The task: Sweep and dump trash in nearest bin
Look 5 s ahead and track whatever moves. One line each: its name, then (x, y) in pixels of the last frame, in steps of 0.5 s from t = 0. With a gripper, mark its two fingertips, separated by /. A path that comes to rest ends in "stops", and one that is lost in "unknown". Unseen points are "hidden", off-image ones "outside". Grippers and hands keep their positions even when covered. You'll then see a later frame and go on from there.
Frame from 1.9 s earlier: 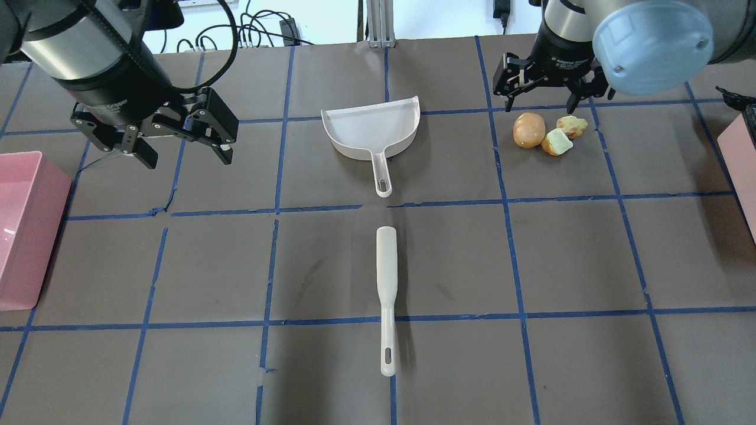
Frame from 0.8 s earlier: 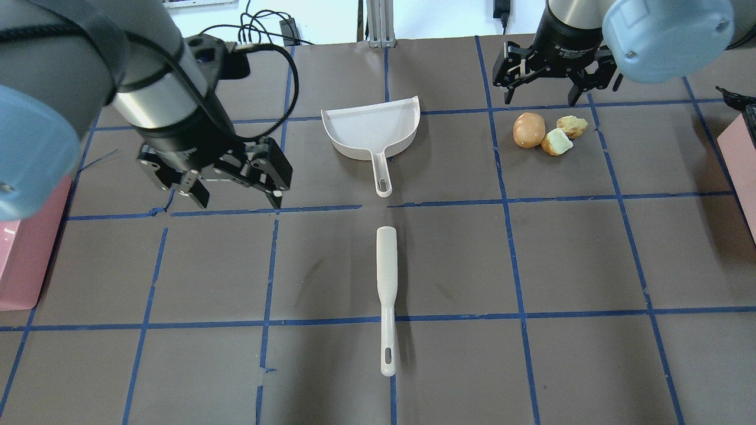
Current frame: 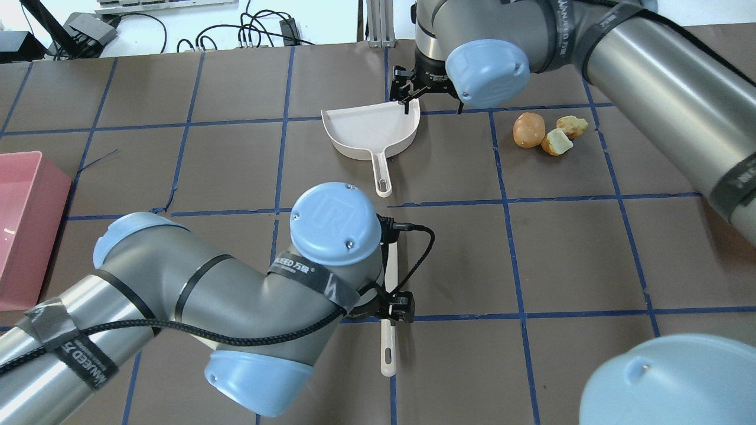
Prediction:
white dustpan: (373, 135) (373, 135) (373, 135) (373, 135) (373, 135) (373, 135) (372, 134) (376, 133) (404, 120) (474, 116) (562, 129)
white hand brush: (387, 295) (387, 295) (387, 295) (388, 295) (391, 296) (390, 295) (371, 299) (339, 283) (288, 200) (277, 110) (303, 68)
robot's left gripper: (336, 310)/(390, 318) (361, 329)/(408, 340) (361, 336)/(407, 346) (364, 340)/(404, 349) (372, 343)/(394, 348) (376, 343)/(387, 345) (357, 351)/(369, 353) (322, 335)/(335, 335) (272, 248)/(286, 247) (276, 157)/(289, 154) (306, 118)/(319, 116)
robot's right gripper: (408, 111)/(456, 111) (380, 128)/(424, 127) (370, 145)/(411, 145) (361, 152)/(402, 152) (359, 161)/(399, 160) (360, 170)/(396, 169) (361, 173)/(388, 173) (374, 172)/(388, 173) (402, 154)/(417, 154) (511, 149)/(528, 146) (647, 180)/(665, 176)

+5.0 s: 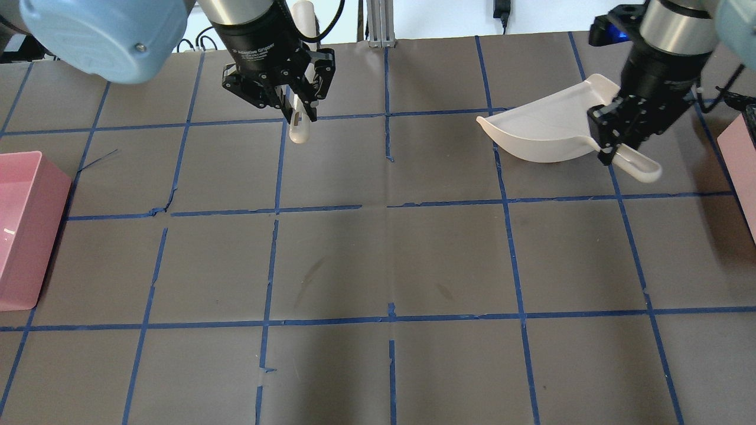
white dustpan: (559, 127) (647, 174) (672, 195) (665, 197) (660, 194) (654, 190) (645, 184) (632, 178) (628, 177) (627, 174) (633, 169)
white hand brush: (301, 67) (347, 86) (384, 92) (421, 95) (460, 100) (495, 114) (526, 137) (568, 156) (598, 178) (603, 185) (576, 175)
brown potato: hidden (529, 130) (529, 130) (529, 130) (529, 130) (529, 130) (547, 137) (591, 156) (624, 182) hidden hidden
golden bread piece: hidden (572, 125) (572, 125) (572, 125) (572, 125) (572, 125) (578, 128) (605, 138) (635, 159) hidden hidden
pale bread chunk: hidden (556, 143) (556, 143) (556, 143) (556, 143) (556, 143) (572, 149) (621, 160) hidden hidden hidden
robot's left gripper: (305, 118)/(319, 116) (332, 134)/(345, 134) (361, 139)/(373, 142) (399, 133)/(410, 136) (445, 135)/(455, 139) (473, 156)/(482, 160) (490, 170)/(499, 173) (532, 183)/(541, 187) (563, 207)/(571, 213) (568, 219)/(576, 225) (566, 220)/(575, 227)
robot's right gripper: (643, 178)/(662, 174) (742, 230)/outside (737, 250)/(752, 244) (720, 250)/(733, 244) (724, 238)/(735, 231) (724, 225)/(733, 217) (719, 219)/(726, 210) (703, 213)/(709, 204) (697, 212)/(704, 202) (691, 210)/(698, 200) (690, 206)/(697, 196)

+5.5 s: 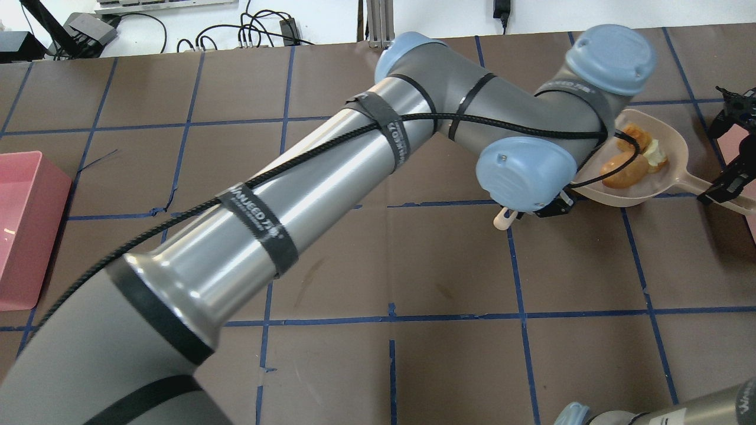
white dustpan: (639, 163) (670, 147) (707, 126) (751, 130) hidden hidden hidden hidden hidden hidden hidden
white hand brush: (547, 164) (449, 182) (373, 230) (379, 255) (385, 256) (390, 257) stops
brown potato: (625, 170) (657, 157) (699, 149) hidden hidden hidden hidden hidden hidden hidden hidden
golden bread piece: (633, 138) (674, 123) (718, 100) hidden hidden hidden hidden hidden hidden hidden hidden
pale bread chunk: (653, 156) (694, 144) (736, 125) hidden hidden hidden hidden hidden hidden hidden hidden
robot's left gripper: (506, 207)/(516, 213) (402, 234)/(412, 238) (364, 284)/(375, 284) (374, 302)/(385, 302) (380, 299)/(390, 299) (385, 302)/(396, 301) (381, 301)/(400, 301) (381, 287)/(406, 287) (360, 223)/(403, 225) (293, 160)/(340, 162) (226, 122)/(283, 125)
robot's right gripper: (702, 201)/(710, 192) (750, 194)/outside outside outside outside outside outside outside outside outside outside

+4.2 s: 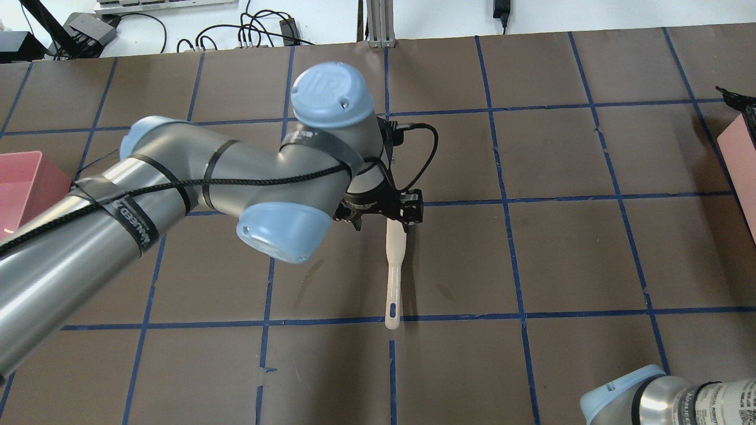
white dustpan: hidden hidden hidden hidden hidden hidden hidden hidden (533, 86) (448, 98) (404, 110)
robot's left gripper: (340, 198)/(384, 200) (266, 143)/(314, 145) (215, 113)/(273, 116) (198, 120)/(257, 124) (191, 123)/(251, 128) stops
robot's right gripper: outside outside outside outside outside outside outside (707, 123)/(726, 122) (528, 115)/(544, 115) (437, 132)/(453, 132) (406, 151)/(421, 151)

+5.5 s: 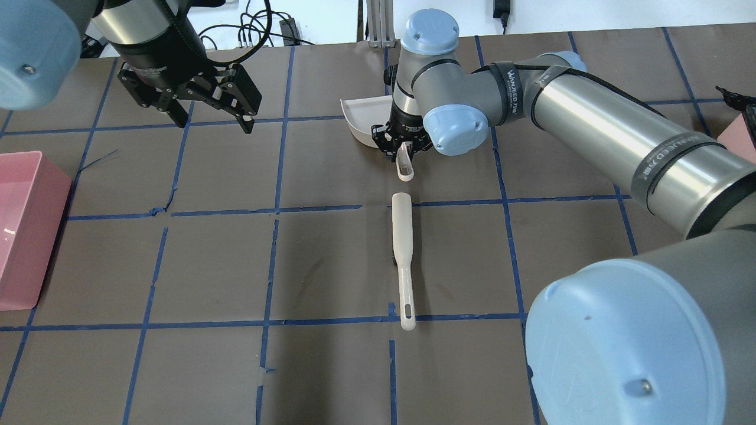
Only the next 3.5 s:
robot's right gripper: (394, 160)/(407, 159) (393, 161)/(407, 161) (387, 156)/(401, 156) (386, 156)/(400, 156) (382, 154)/(403, 154) (384, 129)/(424, 129) (441, 96)/(488, 102) (517, 104)/(575, 113)

